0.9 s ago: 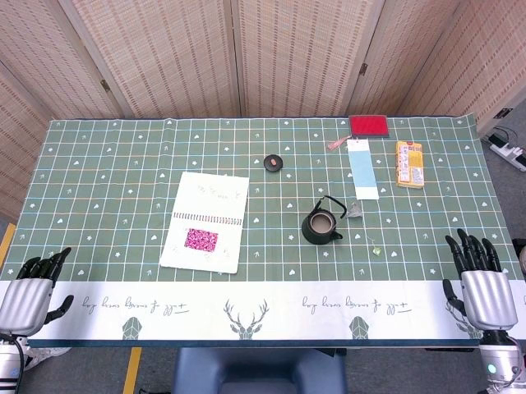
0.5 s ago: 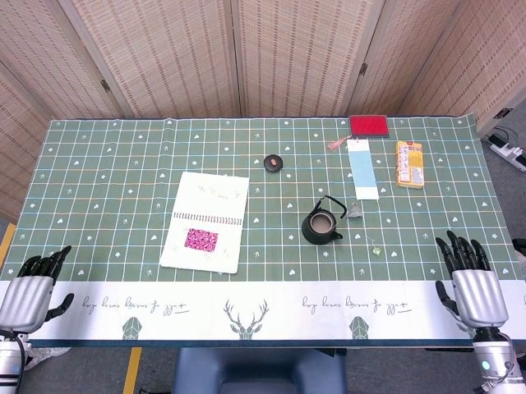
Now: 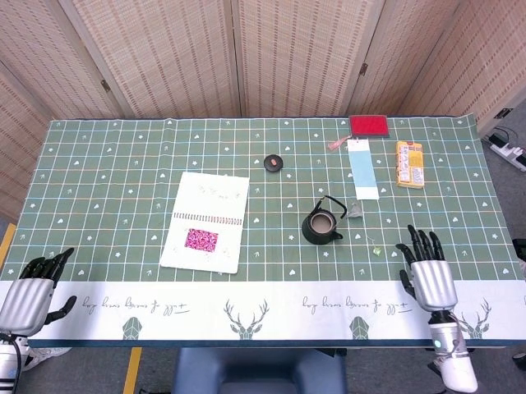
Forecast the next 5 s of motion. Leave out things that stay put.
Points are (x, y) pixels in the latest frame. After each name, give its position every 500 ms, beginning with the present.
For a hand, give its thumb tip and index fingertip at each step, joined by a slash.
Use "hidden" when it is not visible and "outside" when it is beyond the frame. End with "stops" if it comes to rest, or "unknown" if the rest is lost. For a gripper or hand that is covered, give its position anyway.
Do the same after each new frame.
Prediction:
pyramid tea bag: (354, 211) (354, 211) (354, 211) (354, 211) (354, 211) (354, 211) (354, 211) (354, 212) (354, 216) (354, 220) (355, 224)
right robot hand: (402, 271)/(397, 245) (385, 265)/(381, 241) (383, 261)/(379, 237) (380, 262)/(376, 239) (377, 257)/(373, 237) (373, 257)/(370, 236) (374, 256)/(371, 237) (375, 257)/(372, 241) (376, 258)/(373, 246) (377, 258)/(375, 250) (379, 258)/(378, 253)

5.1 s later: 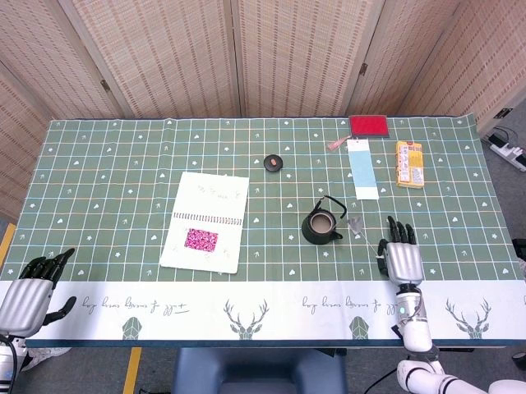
pyramid tea bag: (355, 225) (357, 226) (345, 238) (339, 247) (332, 222) (326, 220) (321, 221) stops
left robot hand: (75, 297)/(74, 249) (74, 296)/(73, 248) (72, 296)/(70, 247) (70, 294)/(67, 246) (68, 294)/(65, 245) stops
right robot hand: (379, 259)/(379, 254) (374, 249)/(373, 244) (364, 232)/(364, 227) (352, 219)/(352, 214) (343, 214)/(342, 209) (337, 211)/(336, 206) (330, 212)/(329, 207) (333, 228)/(332, 222) (340, 243)/(338, 237) (339, 249)/(334, 238) (349, 255)/(340, 223)

